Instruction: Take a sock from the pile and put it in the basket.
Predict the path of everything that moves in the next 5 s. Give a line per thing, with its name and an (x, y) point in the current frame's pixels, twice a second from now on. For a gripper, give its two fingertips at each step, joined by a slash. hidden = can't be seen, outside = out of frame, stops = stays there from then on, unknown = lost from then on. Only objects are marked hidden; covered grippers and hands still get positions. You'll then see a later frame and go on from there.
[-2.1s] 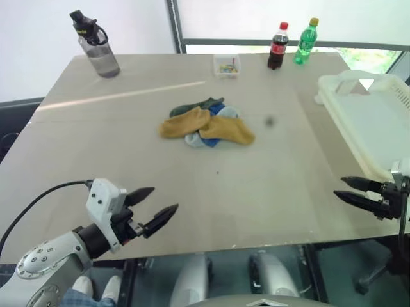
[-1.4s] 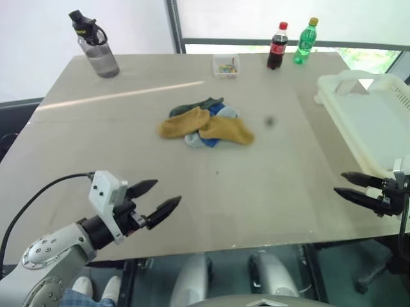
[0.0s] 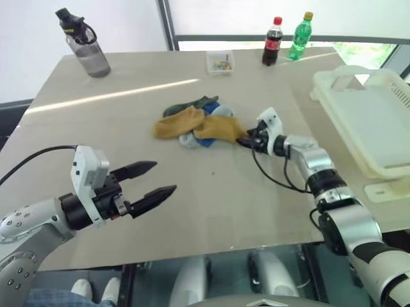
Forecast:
mustard yellow sock: (221, 129) (224, 137) (245, 178) (250, 178) (256, 182) stops
mustard yellow sock: (179, 123) (179, 124) (186, 127) (186, 127) (188, 127) (186, 127) (185, 127) (183, 128) (182, 128) (182, 128) (191, 135)
blue sock: (205, 131) (206, 132) (213, 134) (213, 134) (215, 134) (214, 134) (213, 135) (211, 136) (211, 136) (211, 136) (216, 136)
light gray sock: (206, 127) (207, 128) (213, 132) (213, 132) (215, 132) (214, 132) (212, 133) (210, 133) (210, 133) (210, 133) (215, 134)
left gripper: (158, 162)/(177, 185) (159, 163)/(178, 186) (163, 160)/(183, 184) (167, 158)/(184, 182) (169, 161)/(186, 184) (167, 157)/(185, 180) (161, 158)/(180, 180) (151, 161)/(171, 182) (147, 163)/(169, 184) (147, 162)/(170, 183) (148, 165)/(168, 186)
right gripper: (246, 132)/(236, 140) (247, 142)/(245, 145) (270, 178)/(266, 184) (275, 168)/(273, 171) (290, 164)/(280, 185) (275, 134)/(263, 156) (240, 115)/(228, 135) (201, 113)/(195, 129) (205, 119)/(200, 130) (205, 125)/(203, 128) (215, 131)/(213, 134)

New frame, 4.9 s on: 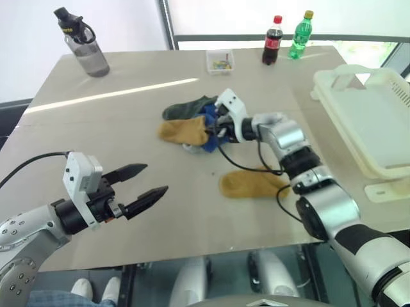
mustard yellow sock: (254, 183) (254, 183) (256, 183) (256, 183) (259, 183) (259, 183) (262, 184) (263, 184) (265, 186) stops
mustard yellow sock: (184, 130) (219, 153) (246, 154) (246, 154) (250, 154) (250, 154) (253, 154) stops
blue sock: (213, 136) (227, 136) (241, 136) (241, 136) (245, 136) stops
light gray sock: (211, 133) (227, 139) (243, 138) (243, 138) (247, 138) (248, 138) stops
left gripper: (148, 165)/(168, 186) (148, 166)/(168, 187) (152, 166)/(170, 187) (181, 155)/(199, 172) (186, 152)/(204, 164) (206, 150)/(223, 149) (222, 147)/(229, 147) (234, 156)/(239, 155) (238, 166)/(239, 164) stops
right gripper: (206, 129)/(204, 131) (249, 143)/(247, 145) (275, 146)/(274, 148) (279, 144)/(275, 147) (293, 143)/(279, 160) (295, 143)/(278, 155) (290, 141)/(272, 152) (290, 141)/(272, 153) (288, 145)/(271, 154) (281, 147)/(274, 151) (278, 148)/(276, 149)

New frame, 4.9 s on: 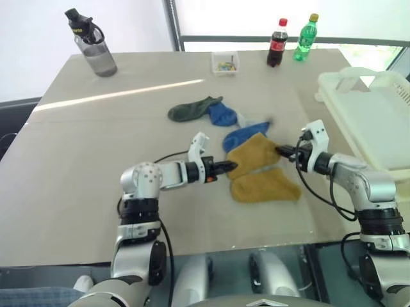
mustard yellow sock: (253, 155) (258, 156) (267, 173) (270, 186) (270, 189) stops
left gripper: (236, 166)/(238, 164) (243, 168)/(245, 167) (247, 185)/(249, 183) (248, 196)/(250, 195) (245, 197)/(247, 195) (244, 194)/(248, 192) (244, 191)/(249, 188) (241, 192)/(248, 189) (226, 189)/(238, 202) (231, 188)/(243, 197) (242, 191)/(248, 192)
right gripper: (277, 148)/(275, 149) (283, 147)/(281, 149) (293, 164)/(291, 166) (300, 174)/(299, 176) (303, 178)/(301, 180) (302, 180)/(299, 182) (300, 181)/(296, 183) (307, 167)/(299, 172) (294, 175)/(285, 183) (287, 180)/(280, 190) (283, 179)/(275, 190)

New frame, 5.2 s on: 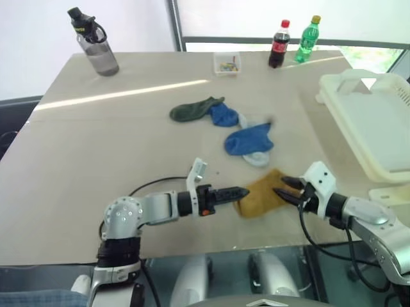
mustard yellow sock: (269, 194) (267, 191) (264, 186) (265, 186) (268, 185) (271, 185) (277, 184) (287, 181) (290, 180) (285, 183) (280, 187)
mustard yellow sock: (269, 193) (267, 190) (264, 185) (265, 185) (268, 184) (271, 184) (277, 184) (287, 180) (290, 179) (285, 183) (280, 186)
left gripper: (246, 193)/(250, 191) (242, 197)/(243, 196) (238, 192)/(242, 190) (250, 183)/(255, 182) (258, 183)/(264, 180) (259, 179)/(265, 177) (263, 178)/(269, 175) (275, 175)/(282, 172) (281, 174)/(286, 171) (281, 176)/(287, 174) (282, 179)/(287, 176)
right gripper: (281, 178)/(272, 189) (275, 185)/(266, 193) (272, 181)/(262, 187) (274, 182)/(263, 188) (272, 182)/(262, 188) (274, 181)/(265, 188) (294, 172)/(285, 179) (310, 171)/(300, 181) (325, 167)/(313, 174) (315, 171)/(304, 178) (305, 176)/(295, 181)

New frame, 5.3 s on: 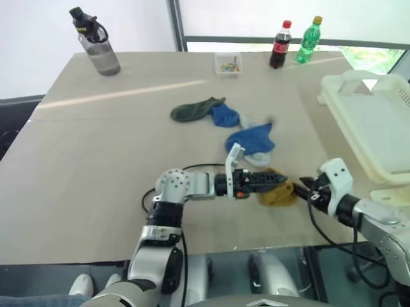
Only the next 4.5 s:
mustard yellow sock: (277, 189) (278, 189) (276, 188) (276, 186) (274, 185) (292, 166) (322, 134) (371, 103) (386, 129) (386, 129)
mustard yellow sock: (277, 188) (278, 188) (276, 187) (276, 185) (274, 184) (292, 165) (322, 133) (371, 102) (386, 128) (386, 128)
light gray sock: (256, 143) (256, 143) (253, 143) (252, 143) (252, 143) (254, 141) (258, 136) (260, 134) stops
left gripper: (282, 180)/(288, 178) (283, 181)/(288, 179) (280, 180)/(286, 179) (275, 179)/(281, 178) (238, 168)/(243, 184) (226, 146)/(232, 171) (224, 129)/(232, 157) (226, 118)/(235, 148) (224, 121)/(233, 151) (193, 135)/(208, 161)
right gripper: (299, 178)/(290, 184) (307, 182)/(289, 189) (293, 179)/(273, 188) (281, 181)/(275, 184) (280, 182)/(278, 184) (298, 163)/(296, 165) (328, 131)/(326, 134) (375, 102)/(373, 105) (392, 116)/(390, 120) (373, 122)/(353, 132)

